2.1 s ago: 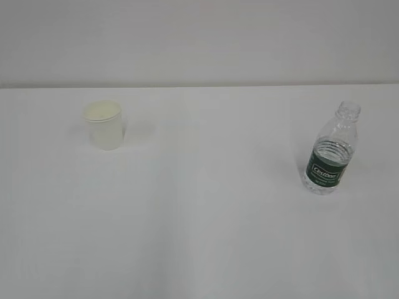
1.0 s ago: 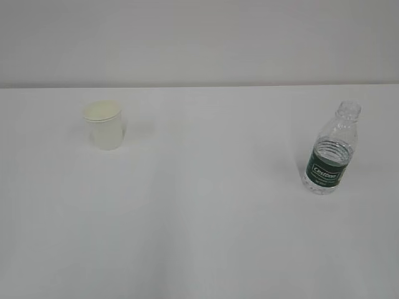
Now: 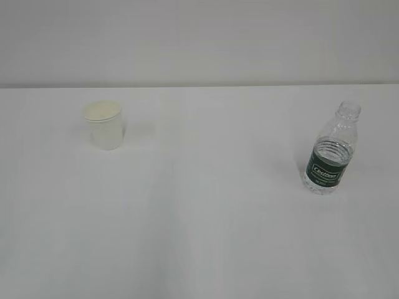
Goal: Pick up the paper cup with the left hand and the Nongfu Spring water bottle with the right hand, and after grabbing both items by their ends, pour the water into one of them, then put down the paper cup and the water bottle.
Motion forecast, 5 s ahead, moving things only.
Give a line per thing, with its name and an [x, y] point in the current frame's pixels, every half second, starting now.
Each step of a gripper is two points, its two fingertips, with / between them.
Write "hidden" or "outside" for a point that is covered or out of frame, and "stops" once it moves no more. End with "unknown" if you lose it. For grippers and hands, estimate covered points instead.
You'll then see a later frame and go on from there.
robot's right gripper: outside outside outside outside outside outside outside outside [390, 143]/outside [370, 159]/outside [363, 164]/outside

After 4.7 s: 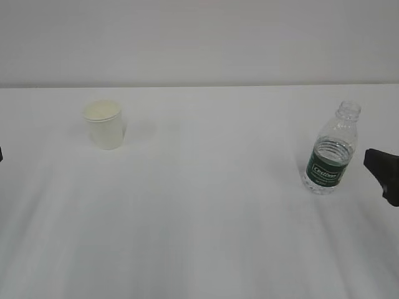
robot's left gripper: outside outside outside/[20, 193] [1, 196]/[32, 198] [10, 182]/[40, 184] [14, 171]/[43, 172] [15, 171]/[41, 172] [31, 151]/[64, 154] [33, 146]/[66, 149] stops
robot's right gripper: [370, 156]/outside [350, 174]/[388, 166] [341, 181]/[378, 173] [340, 184]/[377, 178] [350, 177]/[388, 173] [364, 197]/outside [351, 192]/[389, 188] [350, 191]/[387, 187] [345, 184]/[383, 180] [326, 193]/[360, 188] [316, 188]/[349, 184]

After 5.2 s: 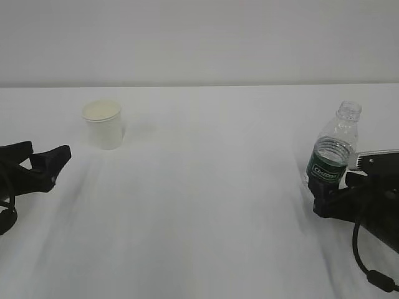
clear water bottle with green label: [332, 150] [330, 149] [329, 149] [329, 149] [329, 149] [328, 147] [328, 141] [330, 123] [327, 122] stops
robot's left gripper: [36, 146]/[67, 150] [37, 147]/[67, 150] [37, 147]/[67, 150] [37, 147]/[67, 150] [37, 147]/[67, 150] [37, 147]/[68, 150] [38, 147]/[68, 150] [38, 147]/[67, 150] [50, 153]/[80, 156] [68, 151]/[96, 155] [82, 135]/[108, 140]
robot's right gripper: [312, 184]/[344, 180] [306, 177]/[336, 174] [302, 163]/[332, 159] [299, 160]/[329, 156] [300, 160]/[328, 156] [302, 160]/[326, 156] [301, 150]/[324, 146] [302, 135]/[326, 131] [299, 134]/[322, 129] stops

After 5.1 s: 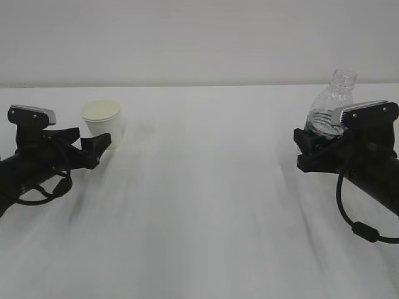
white paper cup: [104, 125] [104, 125] [104, 124] [103, 123] [103, 121] [105, 121] [109, 121] [110, 120] [114, 119] [107, 109] [107, 94]
clear water bottle with green label: [325, 123] [327, 120] [327, 120] [327, 120] [328, 119] [328, 119] [328, 119] [328, 119] [328, 119] [328, 117] [329, 111]
robot's left gripper: [84, 133]/[109, 137] [90, 138]/[113, 142] [94, 131]/[118, 136] [100, 127]/[123, 131] [102, 121]/[124, 125] [108, 125]/[129, 129] [111, 125]/[132, 128] [112, 124]/[130, 127] [120, 122]/[136, 126] [121, 125]/[134, 130] [115, 99]/[130, 106]
robot's right gripper: [298, 135]/[321, 129] [298, 132]/[321, 126] [298, 132]/[321, 126] [298, 132]/[322, 126] [299, 132]/[323, 126] [299, 132]/[323, 126] [299, 132]/[323, 126] [299, 132]/[323, 126] [299, 132]/[323, 126] [301, 130]/[325, 124] [301, 126]/[325, 119]

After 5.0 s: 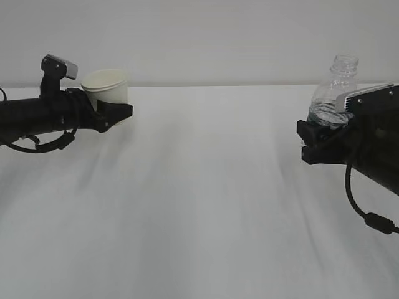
white paper cup: [108, 95] [102, 79] [120, 79] [165, 97] [209, 118] [235, 130] [243, 133] [244, 133] [245, 131] [247, 131] [254, 136]
clear water bottle with green label: [329, 111] [327, 106] [324, 106] [322, 105] [323, 101] [323, 99] [321, 95] [318, 91] [316, 89] [314, 89] [310, 95]
robot's left gripper: [117, 101]/[131, 108] [110, 80]/[125, 85] [133, 89]/[146, 95] [187, 107]/[199, 117] [226, 129]/[237, 146] [250, 142]/[260, 161] [253, 142]/[263, 162] [253, 141]/[263, 162] [254, 139]/[265, 158] [259, 139]/[269, 159] [271, 146]/[281, 168]
robot's right gripper: [301, 127]/[325, 120] [298, 125]/[321, 117] [294, 123]/[317, 114] [289, 127]/[311, 117] [293, 121]/[315, 109] [296, 122]/[317, 105] [301, 121]/[320, 101] [299, 117]/[316, 94] [297, 109]/[312, 84] [298, 113]/[310, 86] [295, 118]/[306, 90]

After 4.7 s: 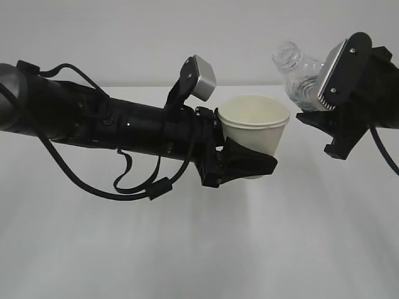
white paper cup: [253, 135] [255, 137] [253, 132] [246, 120] [244, 119] [246, 125] [247, 126] [246, 125] [247, 126] [248, 128] [248, 129]
clear water bottle with green label: [315, 92] [307, 96] [302, 92] [301, 83] [302, 85] [305, 86] [308, 85] [312, 82] stops
robot's left gripper: [266, 143]/[275, 164] [271, 146]/[281, 168] [261, 141]/[273, 162] [251, 123]/[266, 139] [253, 128]/[266, 147] [256, 132]/[268, 152] [256, 131]/[268, 151] [255, 131]/[268, 150] [256, 131]/[268, 150] [256, 132]/[268, 151] [258, 136]/[269, 156]
robot's right gripper: [302, 117]/[313, 90] [300, 120]/[310, 91] [300, 118]/[309, 89] [299, 105]/[308, 75] [300, 105]/[306, 74] [305, 105]/[309, 74] [309, 100]/[310, 69] [311, 94]/[310, 62] [316, 91]/[313, 60] [317, 88]/[314, 61] [317, 88]/[314, 61]

